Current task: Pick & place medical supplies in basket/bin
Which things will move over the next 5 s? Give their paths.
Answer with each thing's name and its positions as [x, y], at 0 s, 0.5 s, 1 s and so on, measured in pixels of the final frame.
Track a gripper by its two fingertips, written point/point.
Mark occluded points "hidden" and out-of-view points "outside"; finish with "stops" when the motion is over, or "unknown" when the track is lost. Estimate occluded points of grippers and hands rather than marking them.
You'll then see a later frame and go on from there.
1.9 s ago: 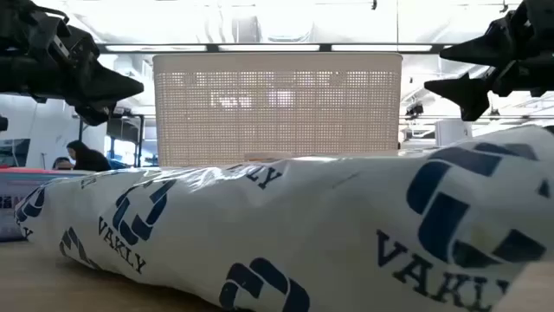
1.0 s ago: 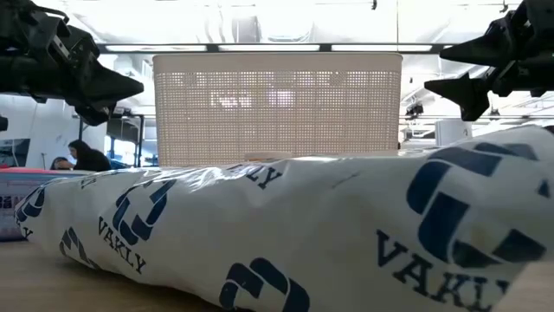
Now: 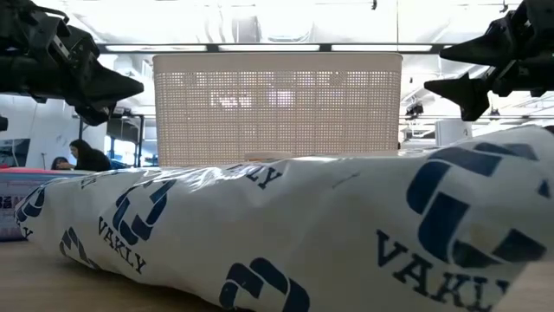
pink packet: [26, 172] [26, 172] [26, 172] [26, 172] [26, 172] [26, 172] [26, 172] [26, 172] [23, 171] [41, 142] hidden
robot's left gripper: [140, 93]/[140, 93] [140, 93]/[140, 93] [140, 93]/[140, 93] [142, 79]/[142, 79] [140, 60]/[140, 60] [58, 100]/[58, 100] [67, 115]/[63, 105] [39, 136]/[41, 131] [29, 179]/[29, 176] [45, 153]/[45, 152] outside
robot's right gripper: [437, 58]/[424, 86] [437, 58]/[423, 86] [436, 41]/[423, 79] outside/[441, 10] outside/[438, 31] [427, 51]/[425, 85] [423, 65]/[424, 99] [423, 68]/[424, 102] [423, 68]/[424, 103] [422, 74]/[425, 108] [422, 74]/[425, 108]

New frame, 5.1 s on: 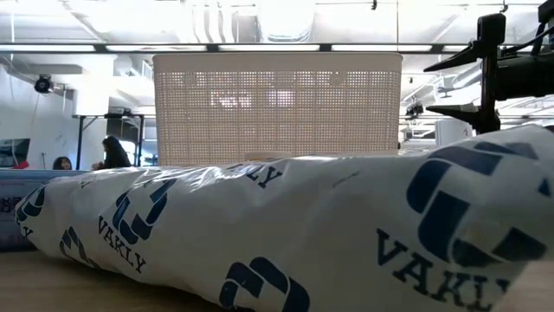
white gauze roll: hidden hidden hidden hidden hidden hidden hidden hidden [474, 79] [374, 33] hidden
robot's left gripper: outside [214, 47]/[223, 35] outside [169, 10]/outside [167, 7]/outside [167, 8]/outside [168, 9]/outside [168, 9]/outside [170, 13]/outside outside outside
robot's right gripper: [422, 74]/[425, 108] [427, 60]/[424, 98] [475, 41]/[476, 82] outside outside outside outside [522, 176]/[517, 183] [443, 23]/[449, 41] [343, 48]/[353, 63] [319, 42]/[328, 55]

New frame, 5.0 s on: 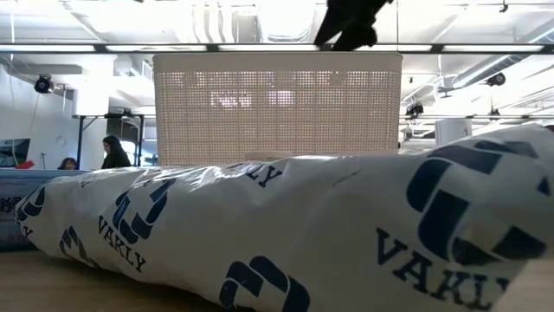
robot's left gripper: outside outside outside outside outside outside [211, 8]/[214, 5] [224, 35]/[232, 23] outside [101, 28]/[96, 0] [66, 40]/[57, 11]
robot's right gripper: [316, 44]/[326, 57] [357, 35]/[358, 44] [362, 46]/[363, 54] [362, 46]/[364, 55] [368, 50]/[370, 58] [380, 20]/[386, 29] [386, 17]/[392, 27] [395, 28]/[401, 38] [425, 63]/[417, 78] [441, 103]/[428, 134] [370, 200]/[379, 206]

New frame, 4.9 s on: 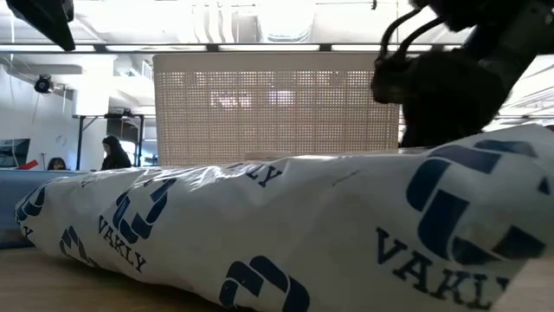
orange bottle: hidden hidden [333, 114] [333, 29] hidden hidden hidden hidden hidden hidden hidden
robot's left gripper: [67, 41]/[58, 12] [60, 42]/[50, 15] [59, 42]/[50, 16] [74, 47]/[67, 24] [54, 54]/[52, 30] [65, 78]/[62, 48] [83, 89]/[67, 66] [162, 88]/[153, 71] [242, 131]/[242, 120] [255, 132]/[260, 123] [257, 161]/[262, 155]
robot's right gripper: [379, 197]/[385, 204] [340, 215]/[359, 218] [344, 161]/[352, 171] outside/[350, 4] [298, 35]/[315, 52] [403, 14]/[388, 33] [364, 78]/[360, 106] [441, 82]/[441, 105] [496, 89]/[487, 110] [503, 83]/[487, 105] [502, 84]/[488, 106]

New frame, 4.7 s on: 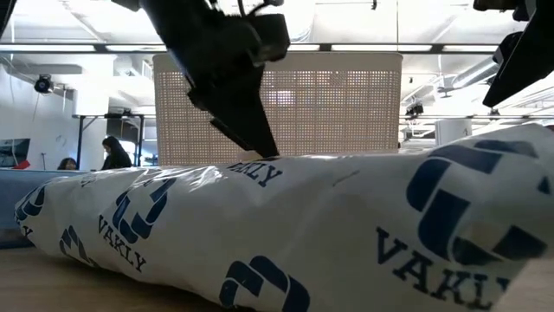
small yellow box: hidden hidden [285, 142] [275, 104] [262, 55] hidden hidden hidden hidden hidden hidden
robot's left gripper: [260, 144]/[267, 138] [266, 164]/[272, 157] [272, 153]/[276, 148] outside [247, 64]/[257, 58] [193, 11]/outside outside [112, 13]/outside [60, 72]/[57, 49] outside outside
robot's right gripper: [503, 84]/[487, 105] [501, 84]/[488, 106] [498, 87]/[490, 109] [497, 89]/[490, 111] [484, 54]/[470, 88] [426, 70]/[410, 109] [327, 218]/[344, 217] [310, 122]/[312, 124] [287, 37]/[294, 45] outside/[290, 8] [199, 37]/[250, 95]

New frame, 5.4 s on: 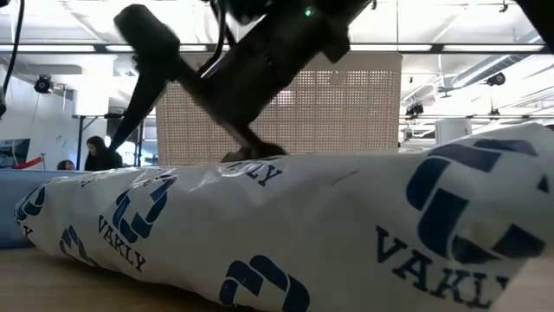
blue plastic first aid box: [48, 209] [59, 201] [78, 174] [94, 141] [135, 123] [192, 117] [250, 111] [267, 139] hidden hidden hidden
white Vakly mailer bag: [307, 225] [306, 227] [325, 233] [345, 232] [353, 231] stops
robot's left gripper: outside [25, 165]/[45, 104] [31, 124]/[45, 54] [25, 135]/[41, 67] [43, 124]/[54, 59] [2, 43]/outside [13, 15]/outside [24, 20]/outside [37, 60]/outside [6, 45]/[0, 35] [82, 109]/[82, 109]
robot's right gripper: [115, 153]/[175, 202] [98, 198]/[164, 245] [102, 192]/[160, 222] [74, 83]/[127, 123] [81, 65]/[119, 100] outside [266, 39]/[278, 49] [270, 26]/[290, 49] outside/[425, 5] outside outside

